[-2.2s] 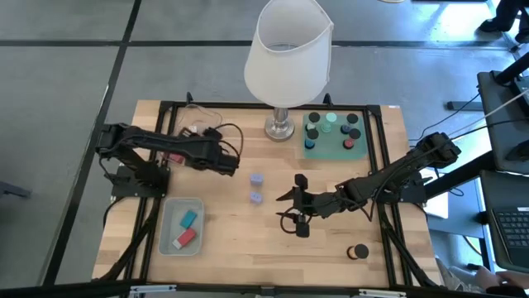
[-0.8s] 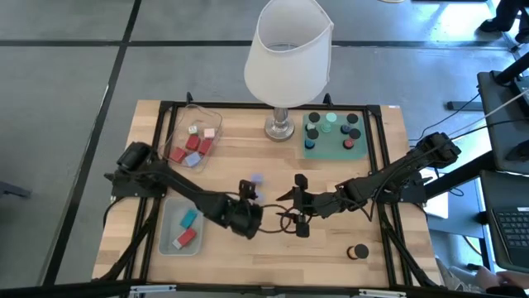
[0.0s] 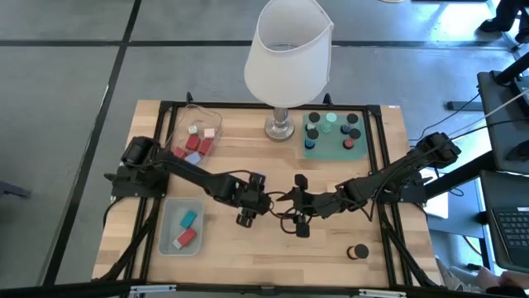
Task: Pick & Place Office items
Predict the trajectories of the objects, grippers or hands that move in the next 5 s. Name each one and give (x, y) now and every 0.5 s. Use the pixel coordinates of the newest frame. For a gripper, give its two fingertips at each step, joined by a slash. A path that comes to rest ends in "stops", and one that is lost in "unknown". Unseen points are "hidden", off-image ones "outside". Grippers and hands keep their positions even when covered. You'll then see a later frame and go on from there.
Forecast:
robot's left gripper: (264, 194)/(260, 207) (261, 191)/(258, 205) (258, 194)/(255, 204) (244, 171)/(246, 177) (189, 138)/(195, 141) (185, 131)/(192, 133) (189, 130)/(196, 131) (195, 135)/(200, 137) (194, 139)/(201, 140) (188, 146)/(194, 147) (188, 143)/(197, 147)

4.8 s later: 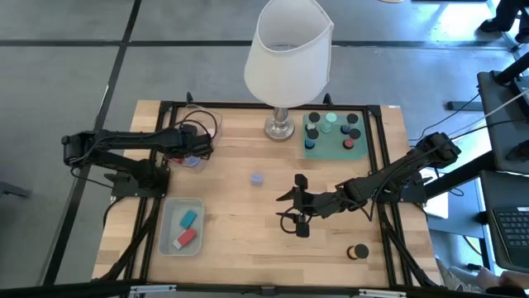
lavender cube: (257, 179) (257, 179) (257, 179) (257, 179) (257, 179) (257, 179) (257, 179) (257, 177) (257, 171) (257, 166) hidden
robot's left gripper: (187, 144)/(196, 147) (195, 130)/(204, 134) (245, 172)/(248, 183) (248, 196)/(249, 207) (249, 194)/(249, 206) (248, 174)/(251, 192) (252, 167)/(253, 184) (256, 174)/(258, 187) (258, 182)/(259, 188) (237, 145)/(241, 150) (196, 132)/(202, 134)

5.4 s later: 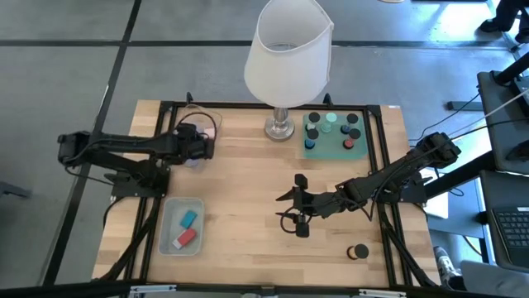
robot's left gripper: (193, 136)/(199, 137) (201, 134)/(206, 135) (200, 138)/(206, 140) (198, 142)/(205, 143) (199, 135)/(208, 138) (211, 149)/(218, 154) (229, 163)/(232, 172) (237, 194)/(237, 206) (246, 208)/(246, 221) stops
robot's right gripper: (276, 213)/(276, 200) (276, 213)/(276, 200) (276, 213)/(276, 200) (276, 213)/(276, 200) (273, 211)/(274, 198) (294, 251)/(291, 239) (321, 249)/(319, 237) (307, 234)/(306, 223) (327, 248)/(331, 233) (334, 248)/(337, 234) (321, 236)/(323, 221)

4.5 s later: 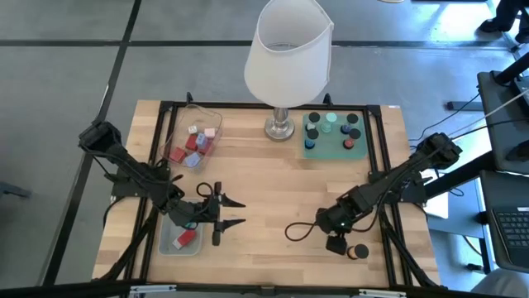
robot's right gripper: (334, 248)/(337, 234) (321, 236)/(323, 221) (335, 252)/(332, 232) (352, 255)/(351, 236) (359, 254)/(359, 235) (357, 257)/(356, 237) (355, 257)/(355, 238) (352, 261)/(353, 241) (353, 262)/(355, 243) (355, 257)/(358, 239) (357, 258)/(360, 240)

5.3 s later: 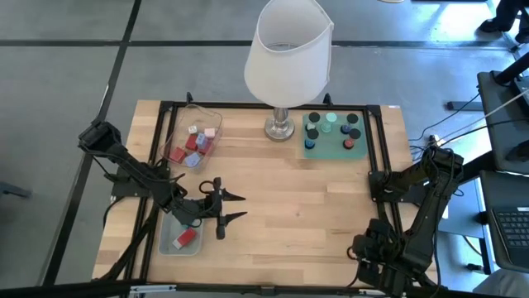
orange bottle with black cap: (358, 252) (358, 252) (358, 252) (358, 252) (358, 252) (358, 251) (351, 235) (346, 195) (336, 153) hidden hidden
robot's right gripper: (356, 258)/(360, 240) (355, 257)/(360, 240) (355, 257)/(360, 240) (355, 258)/(360, 240) (356, 257)/(361, 240) (359, 257)/(362, 242) (354, 253)/(357, 241) (348, 201)/(357, 192) (336, 155)/(346, 147) (329, 144)/(338, 137) (326, 142)/(335, 135)

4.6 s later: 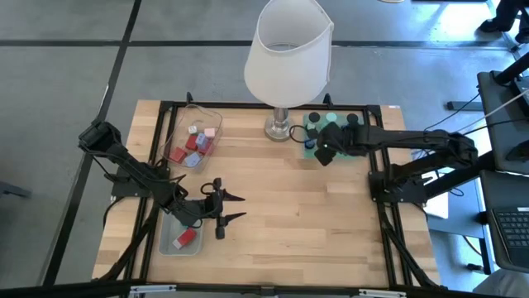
robot's left gripper: (245, 200)/(247, 212) (245, 200)/(247, 212) (245, 197)/(246, 209) (226, 179)/(230, 191) (191, 152)/(197, 164) (188, 149)/(194, 160) (194, 161)/(198, 171) (199, 168)/(203, 174) (203, 176)/(206, 184) (204, 177)/(207, 186) (205, 191)/(206, 200)
robot's right gripper: (327, 145)/(336, 137) (324, 141)/(333, 134) (323, 140)/(334, 130) (325, 129)/(336, 117) (337, 137)/(348, 125) (332, 162)/(342, 150) (325, 177)/(332, 165) (325, 179)/(332, 169) (325, 191)/(330, 180) (327, 198)/(331, 186) (327, 198)/(331, 186)

